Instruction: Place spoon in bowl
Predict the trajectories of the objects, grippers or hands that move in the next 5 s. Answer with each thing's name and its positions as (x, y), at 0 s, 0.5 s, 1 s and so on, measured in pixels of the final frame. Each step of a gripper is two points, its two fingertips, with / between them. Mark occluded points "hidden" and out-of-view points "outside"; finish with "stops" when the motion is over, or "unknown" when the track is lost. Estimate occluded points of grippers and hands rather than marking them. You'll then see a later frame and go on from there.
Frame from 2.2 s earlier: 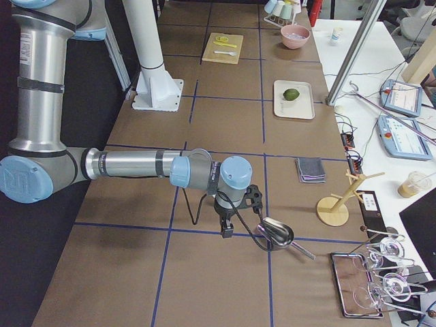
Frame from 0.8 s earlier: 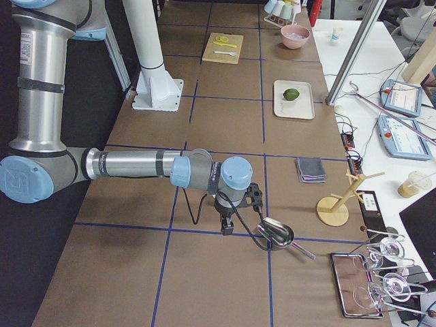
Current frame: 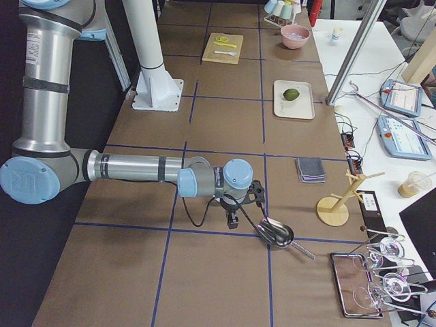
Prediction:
light green bowl: hidden (225, 193) (227, 189) (229, 184) (232, 164) (237, 125) (237, 105) (236, 91) stops
robot's left gripper: outside outside outside outside outside outside outside outside outside/(234, 0) (237, 16)/(235, 20) (235, 42)/(232, 48)
robot's right gripper: (226, 201)/(230, 223) (228, 193)/(232, 214) (224, 194)/(226, 213) (224, 201)/(225, 206) (232, 175)/(232, 176) (233, 126)/(233, 127) (232, 101)/(232, 101) (232, 98)/(232, 99) (231, 97)/(230, 101) (236, 88)/(232, 101) (241, 107)/(238, 123)

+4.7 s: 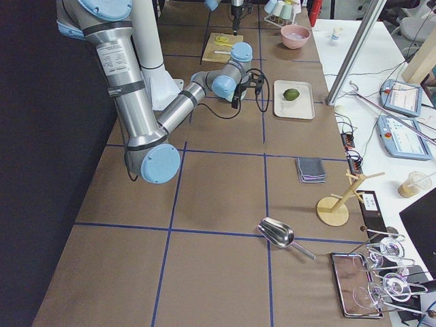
white plastic spoon: (225, 52) (225, 52) (225, 52) (225, 52) (225, 52) (225, 57) (225, 65) (224, 74) (225, 80) (227, 84) (229, 87)
robot's left gripper: (237, 30)/(235, 36) (231, 48)/(228, 53) (227, 50)/(224, 56) (226, 52)/(224, 57) (226, 53)/(224, 56) (226, 54)/(225, 55) (228, 57)/(227, 59) (226, 75)/(225, 76) (227, 83)/(226, 84) (229, 86)/(228, 87) (229, 84)/(227, 88)
robot's right gripper: (240, 92)/(235, 107) (240, 117)/(238, 134) (239, 120)/(237, 137) (239, 121)/(237, 137) (239, 121)/(237, 138) (239, 121)/(237, 138) (239, 122)/(237, 139) (239, 125)/(237, 142) stops

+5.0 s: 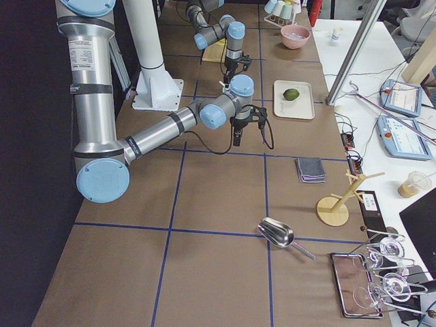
robot's left gripper: (230, 84)/(227, 88) (238, 76)/(235, 82) (245, 48)/(242, 53) (249, 7)/(245, 12) outside outside outside outside outside stops
robot's right gripper: (239, 128)/(237, 145) (238, 135)/(237, 152) (241, 168)/(244, 188) (242, 194)/(246, 216) (241, 203)/(245, 226) stops

